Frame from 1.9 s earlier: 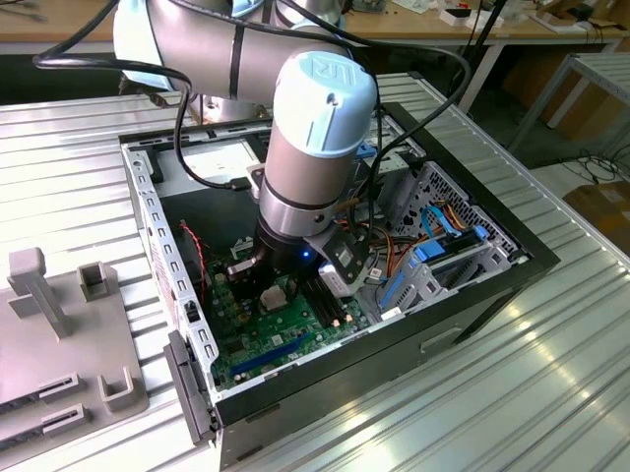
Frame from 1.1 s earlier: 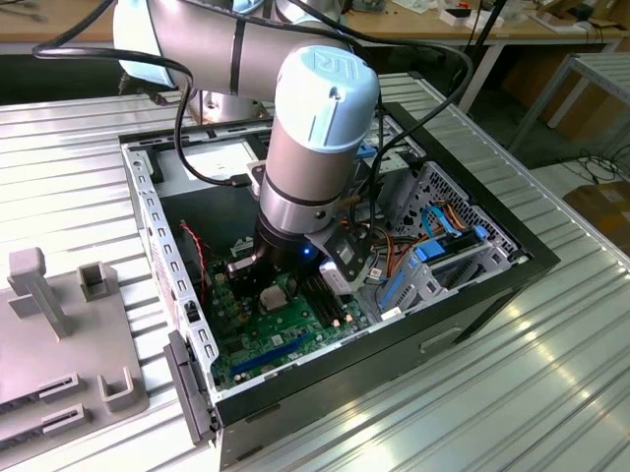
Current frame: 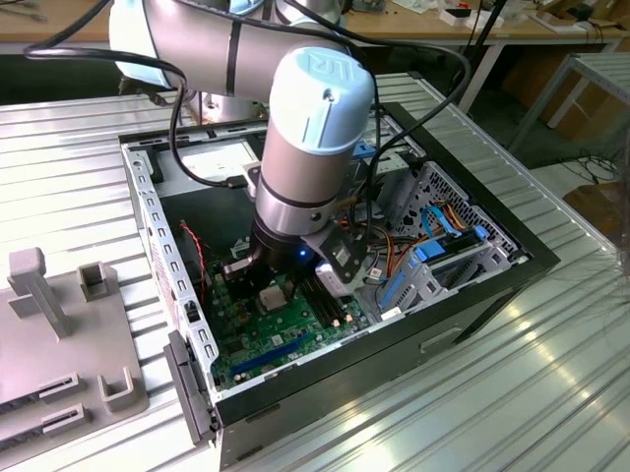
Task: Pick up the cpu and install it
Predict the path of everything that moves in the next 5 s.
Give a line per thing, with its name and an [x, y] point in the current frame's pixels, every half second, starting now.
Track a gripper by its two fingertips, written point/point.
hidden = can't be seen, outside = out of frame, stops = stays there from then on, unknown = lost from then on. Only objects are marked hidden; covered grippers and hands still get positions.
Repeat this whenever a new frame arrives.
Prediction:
gripper: [286, 293]/[250, 305] [284, 294]/[247, 306] [283, 294]/[246, 306] [281, 295]/[244, 307] [280, 295]/[242, 308] [280, 295]/[243, 308] [282, 294]/[245, 306] [286, 293]/[249, 305] [281, 293]/[255, 302] [274, 294]/[264, 297] [269, 295]/[269, 296]

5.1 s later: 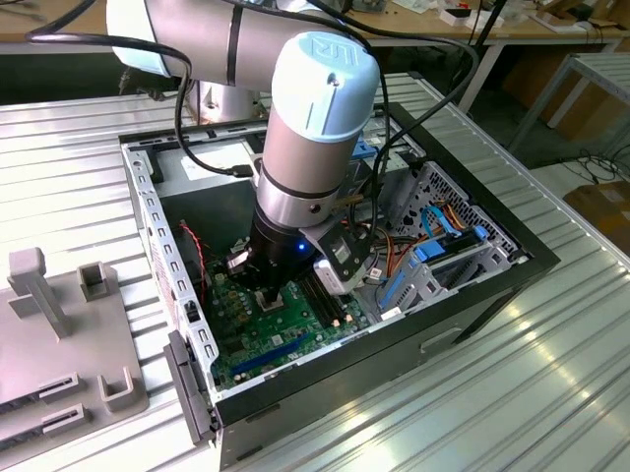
gripper: [269, 295]/[269, 296] [269, 295]/[269, 296] [269, 295]/[269, 296] [269, 295]/[269, 295] [269, 295]/[269, 295] [270, 295]/[269, 295] [272, 290]/[271, 290] [279, 280]/[278, 280] [285, 275]/[285, 275] stops

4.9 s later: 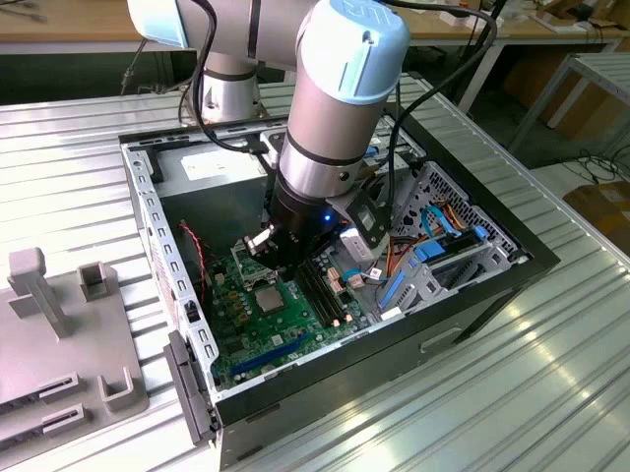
gripper: [285, 275]/[285, 276] [285, 277]/[285, 278] [293, 275]/[292, 276] [297, 274]/[296, 275] stops

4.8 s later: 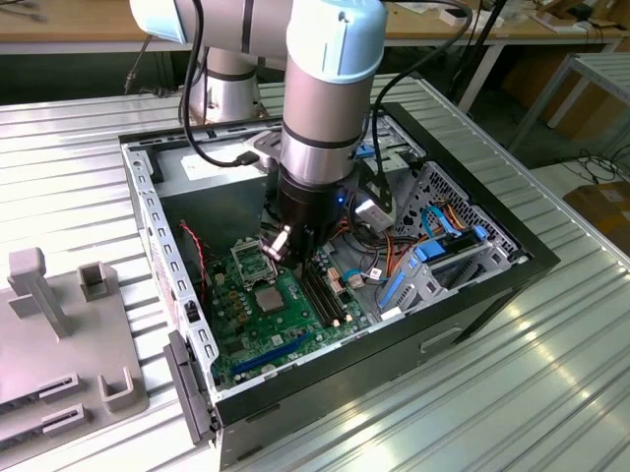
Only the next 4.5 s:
gripper: [300, 273]/[299, 273] [300, 272]/[300, 272] [300, 270]/[300, 270] [299, 266]/[298, 266] [299, 265]/[298, 265] [298, 264]/[298, 265] [296, 260]/[296, 260] [293, 253]/[293, 253] stops

